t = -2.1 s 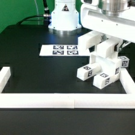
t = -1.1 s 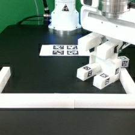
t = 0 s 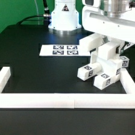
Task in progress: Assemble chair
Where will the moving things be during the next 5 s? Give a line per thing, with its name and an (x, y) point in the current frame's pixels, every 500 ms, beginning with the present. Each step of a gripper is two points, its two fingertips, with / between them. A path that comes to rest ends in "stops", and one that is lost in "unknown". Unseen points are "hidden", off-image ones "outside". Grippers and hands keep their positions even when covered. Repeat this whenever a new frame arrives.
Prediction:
white chair assembly: (106, 57) (106, 59) (105, 59) (103, 61) (102, 62) (101, 63) stops
gripper: (109, 49)/(118, 52) (108, 52)/(117, 55) (108, 54)/(116, 57) (104, 60)/(113, 63) (104, 62)/(113, 64) (102, 63)/(112, 66) (97, 62)/(117, 67) (96, 62)/(118, 67) (97, 53)/(120, 58) (108, 36)/(131, 40) (108, 38)/(131, 42)

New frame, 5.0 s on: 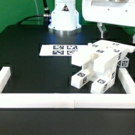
white chair assembly: (101, 63) (101, 63) (101, 63) (101, 63) (101, 63) (100, 63) (98, 65) (93, 66) (86, 67) (85, 67) (85, 67)
gripper: (108, 38)/(131, 42) (119, 35)/outside (119, 36)/outside (129, 37)/outside (130, 44)/outside (126, 47)/outside (122, 48)/outside (117, 49)/outside (113, 49)/(132, 53) (121, 46)/outside (125, 50)/outside

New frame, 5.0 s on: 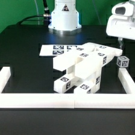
white cube nut with markers: (123, 62) (123, 62) (123, 62) (123, 62) (123, 62) (123, 62) (123, 62) (123, 63) (123, 63) (126, 57) (127, 44)
gripper: (125, 50)/outside (124, 50)/outside (119, 53)/outside (118, 53)/outside (116, 58)/(134, 59) (116, 60)/outside (117, 62)/(134, 63) (120, 62)/(131, 63) (119, 62)/(127, 63) (121, 58)/(129, 58) (122, 44)/(131, 45)

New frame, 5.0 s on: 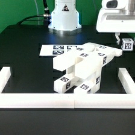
white cube nut with markers: (127, 44) (124, 41) (121, 40) (114, 38) (108, 40) (101, 42) (98, 45) (96, 46) (95, 48) (95, 50) (93, 51)
gripper: (122, 44)/(131, 45) (119, 42)/(128, 42) (113, 38)/(122, 38) (110, 39)/(120, 38) (95, 41)/(105, 40) (94, 42)/(104, 42) (89, 46)/(100, 46) (89, 47)/(99, 46) (88, 49)/(98, 48) (88, 51)/(98, 50) (86, 51)/(96, 51)

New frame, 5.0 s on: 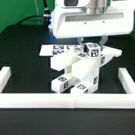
gripper: (86, 51)/(96, 51) (86, 51)/(96, 51) (86, 51)/(96, 50) (86, 50)/(97, 50) (87, 50)/(97, 51) (88, 49)/(98, 51) (90, 49)/(98, 52) (89, 47)/(101, 53) (84, 47)/(106, 52) (81, 50)/(105, 50) (80, 51)/(103, 49)

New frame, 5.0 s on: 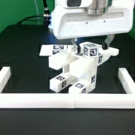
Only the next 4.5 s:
gripper: (80, 51)/(103, 49) (81, 52)/(98, 49) (85, 51)/(95, 50) (85, 50)/(95, 50) (85, 50)/(96, 51) (86, 49)/(96, 51) (83, 48)/(100, 53) (79, 49)/(103, 52) (77, 51)/(100, 50) (76, 52)/(97, 49)

